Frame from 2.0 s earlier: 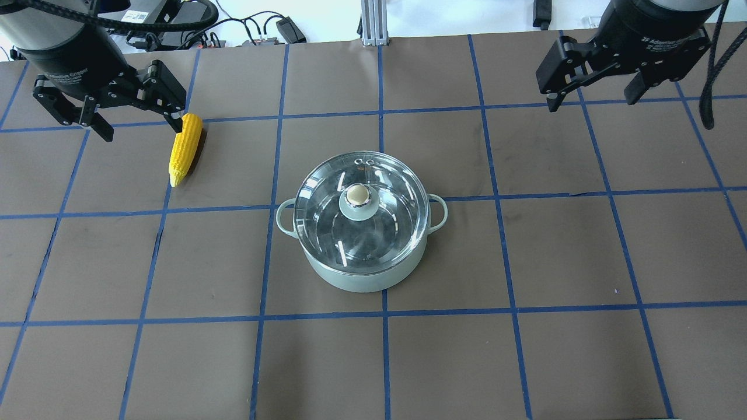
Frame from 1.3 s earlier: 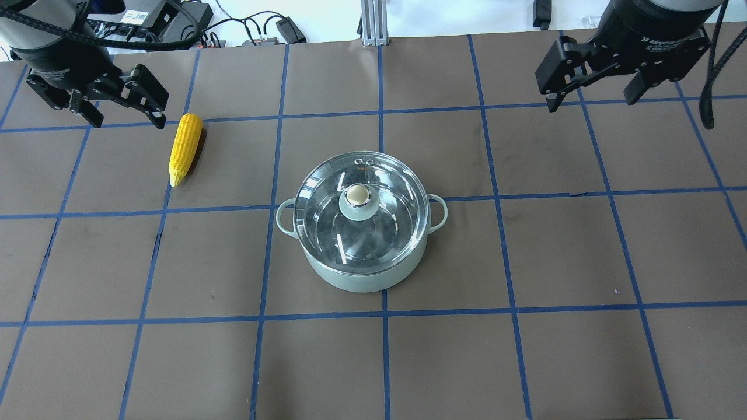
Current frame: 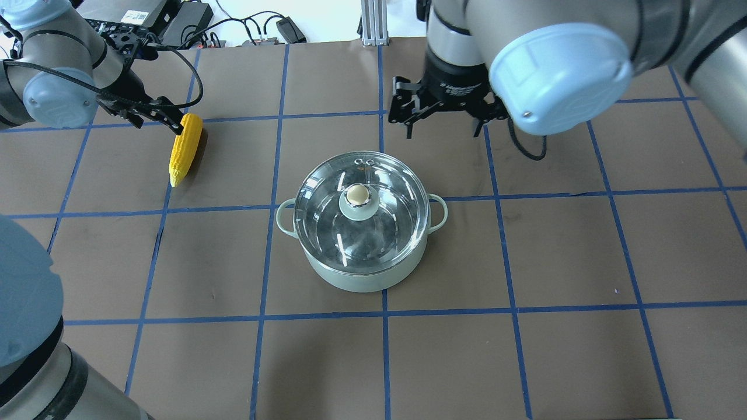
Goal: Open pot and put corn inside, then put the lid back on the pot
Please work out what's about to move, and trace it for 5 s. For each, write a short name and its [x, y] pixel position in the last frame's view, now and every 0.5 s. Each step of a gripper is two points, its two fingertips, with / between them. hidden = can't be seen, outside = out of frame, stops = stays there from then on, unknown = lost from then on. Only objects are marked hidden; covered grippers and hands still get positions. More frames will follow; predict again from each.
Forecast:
yellow corn cob: [184, 148] [184, 148] [184, 148] [182, 146] [175, 137] [170, 123] [165, 109] [184, 103] [204, 105] [236, 115] [294, 132]
glass pot lid: [361, 211] [361, 211] [361, 211] [361, 211] [361, 211] [361, 211] [362, 211] [362, 210] [367, 200] [417, 180] [519, 169]
robot's left gripper: [142, 125]/[179, 131] [156, 138]/[190, 143] [166, 151]/[198, 155] [176, 155]/[193, 157] [164, 148]/[181, 147] [143, 134]/[158, 132] [155, 118]/[172, 116] [180, 114]/[197, 111] [200, 115]/[217, 113] [224, 123]/[241, 120] [285, 141]/[302, 138]
robot's right gripper: [419, 135]/[480, 135] [350, 174]/[407, 176] [337, 186]/[393, 188] [336, 189]/[391, 193] [333, 188]/[385, 192] [334, 193]/[381, 196] [342, 201]/[376, 203] [346, 201]/[372, 203] [345, 192]/[372, 195] [383, 162]/[413, 166] [485, 150]/[520, 151]

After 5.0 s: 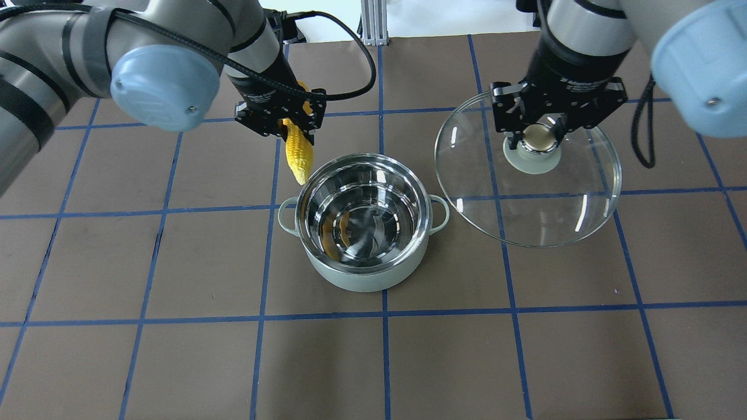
yellow corn cob: [299, 133] [339, 177] [350, 206] [362, 207] [364, 218] stops
glass pot lid: [528, 168] [578, 175] [580, 177] [579, 177] [578, 177] [577, 177] stops
robot's left gripper: [291, 144]/[308, 141] [333, 183]/[350, 181] [344, 208]/[360, 206] [354, 205]/[371, 204] [331, 200]/[379, 195] [260, 153]/[313, 147] [184, 124]/[237, 116] [171, 118]/[225, 111] [153, 114]/[209, 110] stops
robot's right gripper: [493, 150]/[528, 150] [555, 157]/[593, 155] stops

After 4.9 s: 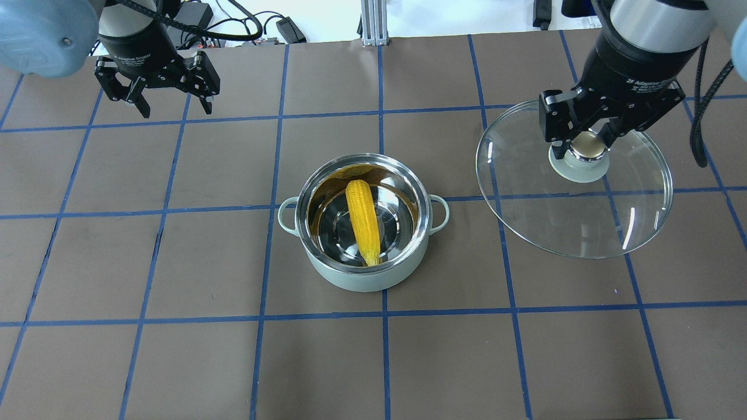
glass pot lid: [574, 177] [557, 176] [462, 185] [378, 198] [360, 207] stops
robot's right gripper: [553, 160]/[590, 157] [547, 160]/[583, 158] [469, 156]/[502, 157] [353, 186]/[382, 186] [340, 197]/[367, 196] [339, 198]/[366, 197] [341, 201]/[368, 199] [345, 202]/[371, 200] [345, 202]/[371, 201] [345, 203]/[371, 201] [337, 202]/[379, 199]

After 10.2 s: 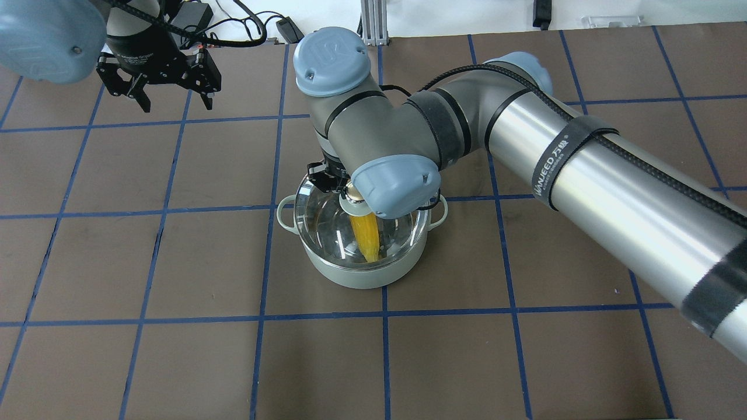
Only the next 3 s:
robot's right gripper: [342, 199]/[368, 196] [332, 195]/[380, 189] [375, 178]/[433, 174] [468, 164]/[535, 164] [493, 152]/[561, 154] [503, 145]/[572, 147] [504, 144]/[573, 146]

